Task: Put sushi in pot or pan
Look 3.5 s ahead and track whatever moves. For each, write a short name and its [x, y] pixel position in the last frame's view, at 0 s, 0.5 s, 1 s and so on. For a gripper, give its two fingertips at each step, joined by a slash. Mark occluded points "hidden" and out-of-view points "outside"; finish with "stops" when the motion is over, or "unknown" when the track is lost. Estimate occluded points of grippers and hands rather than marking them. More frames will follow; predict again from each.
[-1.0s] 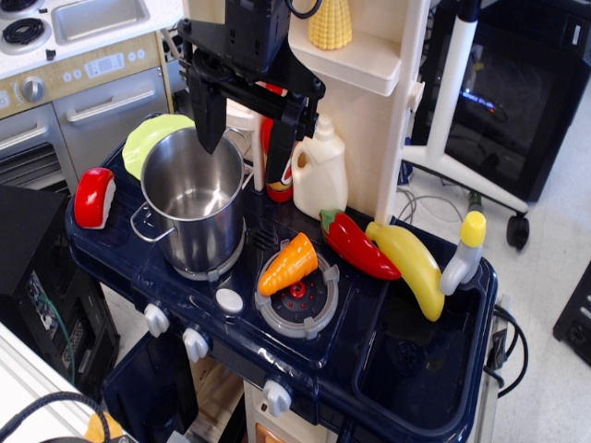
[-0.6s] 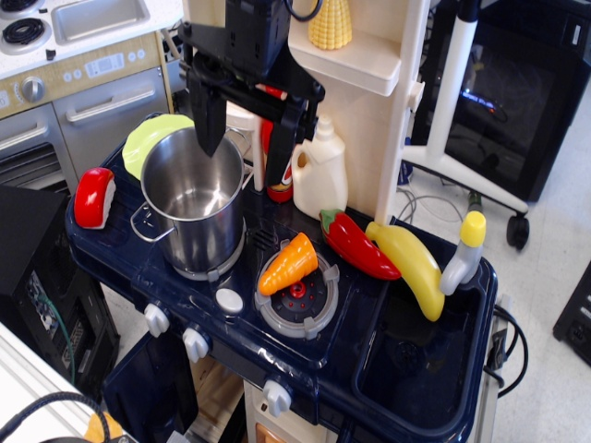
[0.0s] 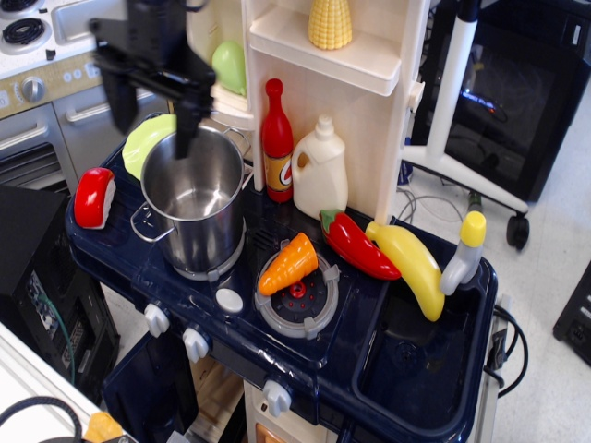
red and white sushi: [94, 197] [94, 197] [94, 197] [94, 197] [90, 197] [85, 189] [42, 144] [94, 119]
black robot gripper: [123, 132]/[181, 158] [65, 125]/[121, 150] [47, 146]/[95, 169] [60, 174]/[104, 192] [66, 197]/[111, 209] [68, 198]/[103, 204] [24, 152]/[66, 163] [76, 124]/[120, 138]

